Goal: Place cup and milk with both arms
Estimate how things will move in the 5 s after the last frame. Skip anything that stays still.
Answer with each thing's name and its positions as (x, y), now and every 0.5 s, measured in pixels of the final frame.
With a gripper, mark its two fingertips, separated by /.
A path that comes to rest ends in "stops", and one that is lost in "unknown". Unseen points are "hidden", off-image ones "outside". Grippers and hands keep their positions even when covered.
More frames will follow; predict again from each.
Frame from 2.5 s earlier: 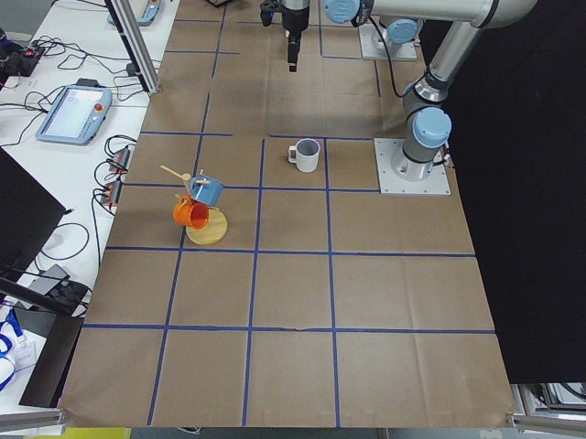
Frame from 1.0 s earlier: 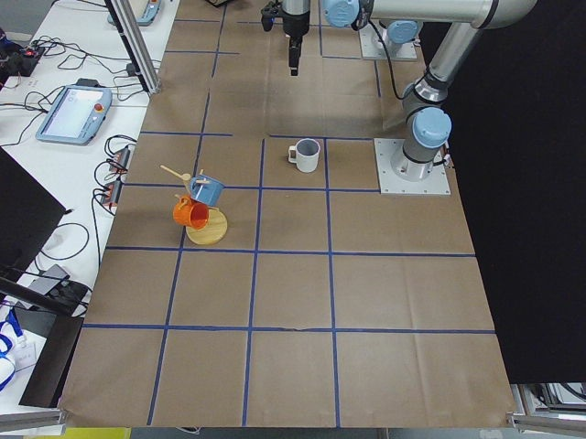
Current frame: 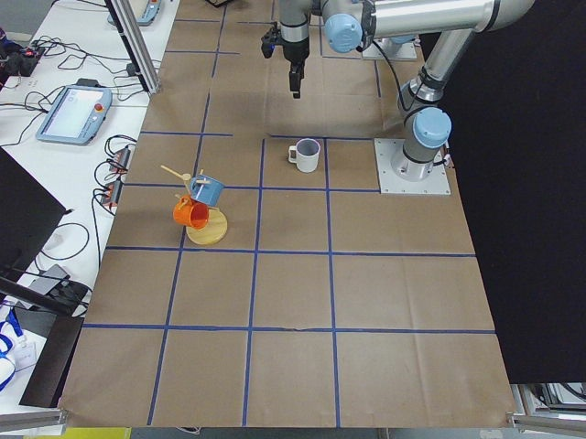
white mug: (306, 155) (306, 155) (306, 155) (306, 155) (304, 153) (298, 146) (293, 140) (282, 127) (263, 103) (247, 83) (247, 84)
robot's left gripper: (298, 103)/(301, 85) (300, 140)/(304, 121) (304, 156)/(308, 137) (307, 166)/(311, 146) (308, 169)/(310, 154) (309, 163)/(309, 163) (302, 158)/(303, 157) (283, 129)/(283, 128) (262, 101)/(262, 100) (248, 89)/(248, 88) (248, 91)/(248, 90)

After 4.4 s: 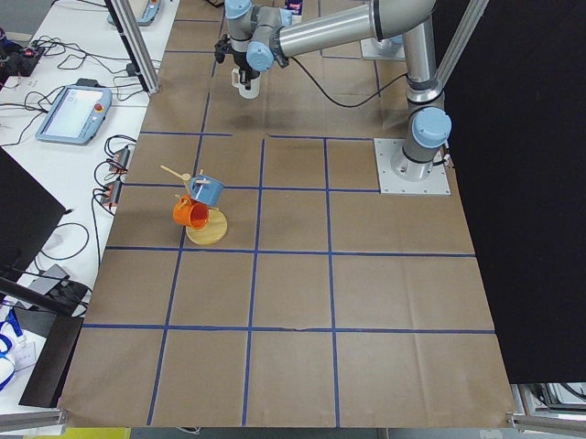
robot's left gripper: (249, 89)/(249, 89) (248, 90)/(248, 90) (247, 93)/(247, 93) (242, 94)/(242, 93) (242, 98)/(242, 94) (246, 95)/(249, 81) (262, 82)/(267, 67) (299, 79)/(302, 62) (321, 75)/(322, 58) stops
robot's right gripper: (299, 2)/outside (299, 2)/outside (299, 2)/outside (299, 2)/outside (300, 5)/outside (301, 6)/outside (301, 6)/outside outside outside outside (296, 1)/outside

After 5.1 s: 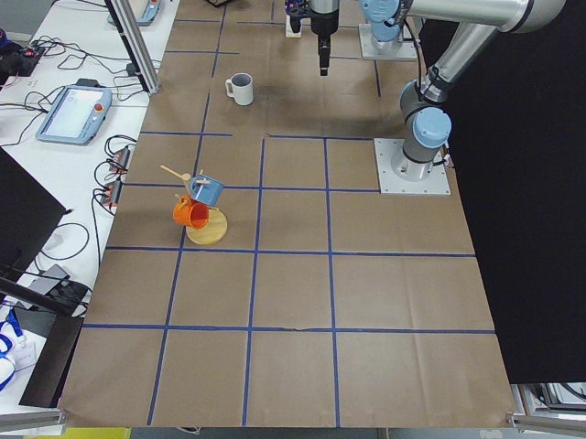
blue and white milk carton: (294, 17) (294, 17) (294, 17) (290, 13) (284, 7) (276, 4) (261, 29) (246, 54) (236, 72) (237, 71) (239, 67)
robot's left gripper: (324, 75)/(324, 57) (314, 71)/(314, 50) (310, 66)/(313, 46) (315, 60)/(318, 41) (321, 69)/(323, 51) (314, 69)/(317, 51) stops
robot's right gripper: (296, 1)/outside (299, 7)/outside (300, 10)/(299, 1) (297, 7)/(297, 2) outside outside (241, 16)/(242, 12) (238, 56)/(239, 51) (240, 61)/(241, 56) (243, 64)/(244, 59) (239, 55)/(242, 42)

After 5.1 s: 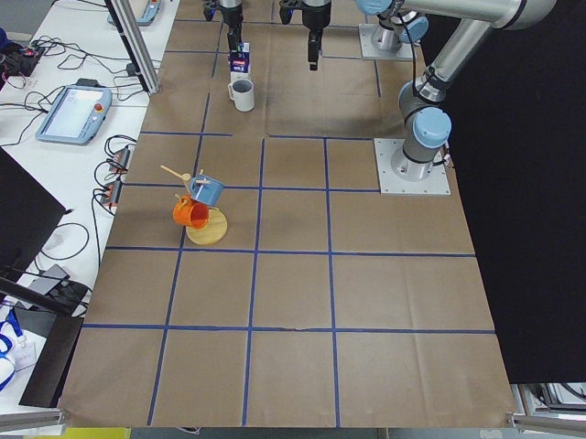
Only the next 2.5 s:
robot's right gripper: (240, 50)/(243, 37) (261, 15)/(262, 3) outside stops

